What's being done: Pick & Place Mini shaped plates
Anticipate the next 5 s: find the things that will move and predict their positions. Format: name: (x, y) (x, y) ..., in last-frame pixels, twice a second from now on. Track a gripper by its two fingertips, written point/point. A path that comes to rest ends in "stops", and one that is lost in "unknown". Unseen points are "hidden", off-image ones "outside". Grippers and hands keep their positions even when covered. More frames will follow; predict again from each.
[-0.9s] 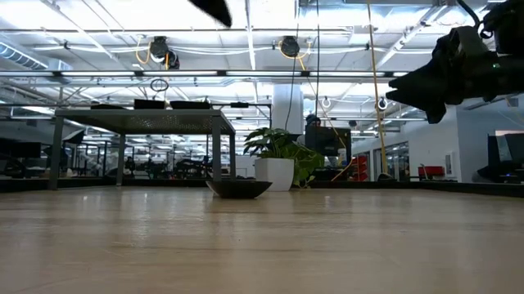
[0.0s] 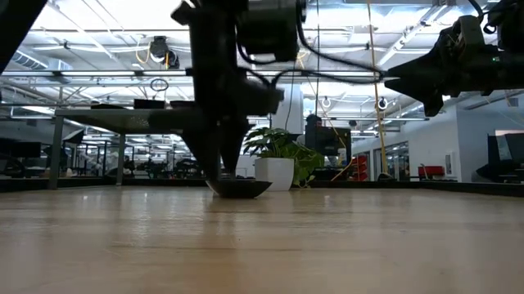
small black plate: (239, 189) (242, 183) (242, 167) (240, 69) (197, 52) (149, 75) (117, 83) (108, 96) (107, 103) stops
robot's left gripper: (228, 170)/(211, 178) (223, 183)/(216, 187) (220, 161)/(219, 161) (245, 52)/(245, 52) (207, 42)/(207, 42) (162, 69)/(163, 69) (130, 79)/(130, 79) (120, 90)/(120, 90) (117, 94)/(119, 95) (126, 84)/(138, 87) (121, 49)/(132, 50)

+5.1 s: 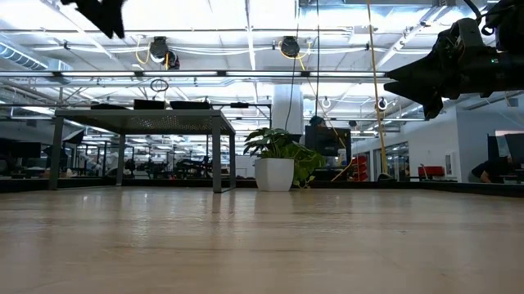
robot's left gripper: (116, 42)/(126, 41) (108, 47)/(117, 41) (125, 65)/(132, 56) (145, 77)/(150, 65) (148, 81)/(150, 68) stops

